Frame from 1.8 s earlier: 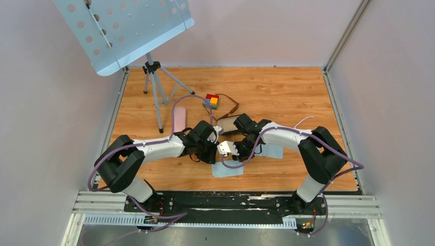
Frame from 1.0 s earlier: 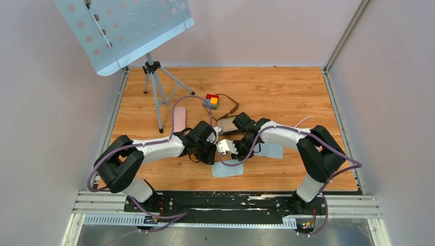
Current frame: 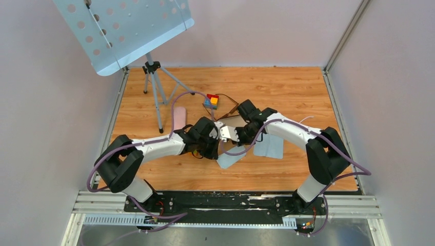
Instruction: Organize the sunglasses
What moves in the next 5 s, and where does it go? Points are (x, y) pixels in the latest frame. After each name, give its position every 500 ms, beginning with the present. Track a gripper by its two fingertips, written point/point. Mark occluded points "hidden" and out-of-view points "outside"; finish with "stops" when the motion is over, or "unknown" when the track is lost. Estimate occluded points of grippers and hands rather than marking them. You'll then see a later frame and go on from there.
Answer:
light blue cleaning cloth: (231, 157) (236, 137) (236, 129) (236, 127) (235, 128) (235, 128) (235, 128) (235, 128) (235, 128) (235, 128) (237, 132)
robot's left gripper: (218, 158)/(218, 158) (224, 139)/(224, 139) (223, 126)/(223, 126) (222, 125)/(222, 125) (223, 128)/(223, 128) (222, 131)/(222, 131) (222, 131)/(222, 131) (222, 132)/(222, 132) (222, 132)/(222, 132) (222, 133)/(222, 133) (224, 136)/(225, 136)
robot's right gripper: (241, 145)/(241, 145) (248, 128)/(248, 128) (248, 120)/(248, 120) (247, 121)/(247, 121) (247, 124)/(247, 124) (246, 126)/(246, 126) (246, 126)/(246, 126) (247, 126)/(247, 126) (247, 126)/(247, 126) (247, 127)/(247, 126) (249, 132)/(249, 131)

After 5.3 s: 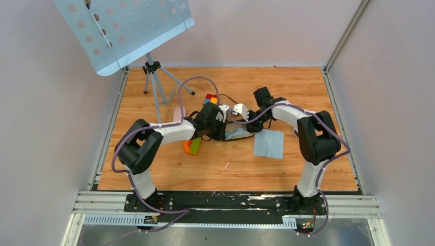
robot's left gripper: (223, 137)/(225, 138) (222, 134)/(226, 136) (224, 138)/(228, 140) (225, 147)/(228, 151) (223, 119)/(232, 124) (227, 111)/(235, 117) (225, 115)/(233, 121) (223, 123)/(230, 131) (229, 114)/(235, 123) (234, 123)/(237, 132) (236, 126)/(239, 136)
robot's right gripper: (248, 132)/(248, 130) (248, 132)/(249, 129) (248, 136)/(249, 133) (250, 141)/(250, 138) (249, 140)/(249, 137) (248, 147)/(248, 146) (248, 143)/(248, 143) (249, 141)/(249, 141) (248, 140)/(248, 140) stops

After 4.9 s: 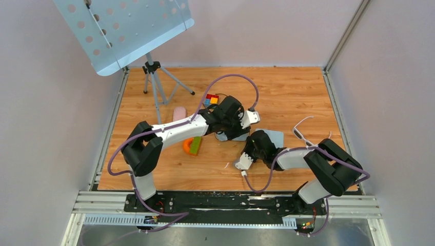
light blue cleaning cloth: (231, 136) (231, 134) (231, 131) (230, 128) (230, 126) (230, 124) (230, 124) (230, 124) (230, 124) (228, 124) (231, 133)
black glasses case: (231, 133) (231, 131) (231, 128) (230, 125) (229, 122) (228, 121) (228, 121) (228, 120) (228, 121) (227, 121) (231, 130)
robot's left gripper: (237, 127)/(239, 136) (231, 124)/(235, 134) (231, 119)/(234, 128) (226, 110)/(232, 119) (222, 112)/(229, 121) (218, 113)/(227, 121) (207, 115)/(217, 122) (202, 124)/(212, 127) (205, 129)/(215, 131) (202, 131)/(212, 132) (202, 132)/(212, 134)
robot's right gripper: (247, 138)/(247, 138) (246, 135)/(246, 135) (247, 134)/(246, 134) (246, 131)/(246, 130) (247, 129)/(246, 126) (248, 122)/(246, 119) (250, 90)/(250, 85) (241, 102)/(242, 99) (241, 119)/(240, 115) (239, 124)/(238, 120) (242, 137)/(242, 137)

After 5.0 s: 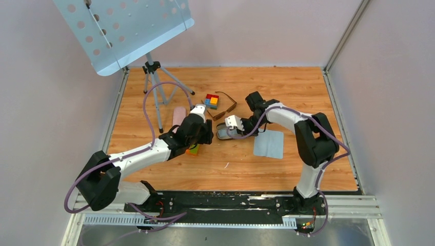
light blue cleaning cloth: (232, 134) (231, 133) (231, 133) (231, 133) (232, 133) (232, 135) (230, 139) (228, 143) (230, 144) (234, 144) (237, 144)
black glasses case: (232, 131) (230, 130) (230, 130) (230, 130) (231, 130) (231, 132) (230, 135) (227, 137) (228, 137) (231, 139) (234, 140)
robot's left gripper: (202, 132)/(212, 134) (202, 134)/(213, 135) (206, 125)/(216, 128) (211, 119)/(221, 123) (214, 124)/(222, 132) (217, 126)/(223, 135) (222, 127)/(226, 133) (221, 131)/(222, 132) (217, 124)/(218, 125) (220, 120)/(221, 121) (222, 131)/(223, 132)
robot's right gripper: (242, 137)/(242, 137) (240, 138)/(240, 138) (240, 137)/(240, 137) (239, 136)/(239, 136) (238, 137)/(238, 137) (238, 138)/(238, 138) (238, 142)/(238, 142) (239, 142)/(239, 142) (235, 138)/(235, 133) (244, 133)/(245, 127) (254, 122)/(256, 118)

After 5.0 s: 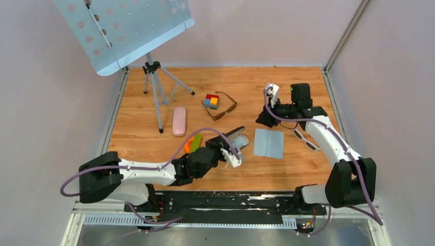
light blue cleaning cloth: (237, 144) (238, 139) (235, 134) (239, 144) (234, 147) (216, 141) (211, 139) (212, 139) (210, 142) (208, 144) hidden
black glasses case: (235, 140) (235, 136) (232, 130) (236, 141) (231, 144) (214, 139) (208, 137) (209, 138) (206, 142) (203, 144) (201, 145)
robot's left gripper: (224, 134)/(225, 135) (224, 134)/(224, 135) (220, 126)/(220, 126) (227, 134)/(228, 135) (223, 138)/(223, 139) (205, 137)/(205, 138) (201, 139)/(201, 139) (205, 133)/(205, 133) (197, 143)/(197, 143) (194, 144)/(197, 145) (192, 140)/(199, 142)

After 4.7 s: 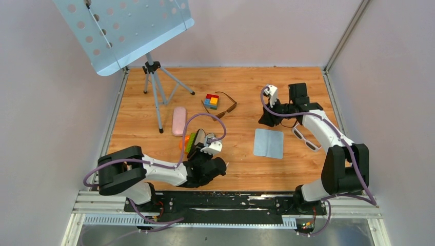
brown sunglasses: (221, 106) (221, 106) (221, 106) (220, 106) (219, 105) (220, 105) (222, 105) (230, 116) (237, 134) (239, 138) (242, 142)
robot's left gripper: (193, 144)/(198, 145) (190, 133)/(200, 136) (175, 136)/(190, 137) (171, 137)/(186, 138) (172, 139)/(186, 140) (172, 140)/(187, 141) (173, 140)/(187, 141) (186, 137)/(200, 136) (210, 133)/(224, 135) (226, 130)/(239, 133) (216, 96)/(229, 100)
robot's right gripper: (258, 122)/(261, 118) (253, 116)/(255, 112) (229, 115)/(228, 111) (228, 116)/(227, 112) (224, 112)/(222, 107) (224, 114)/(223, 112) (226, 112)/(226, 112) (237, 137)/(237, 137) (243, 148)/(242, 148) (244, 151)/(244, 151) (247, 154)/(247, 154)

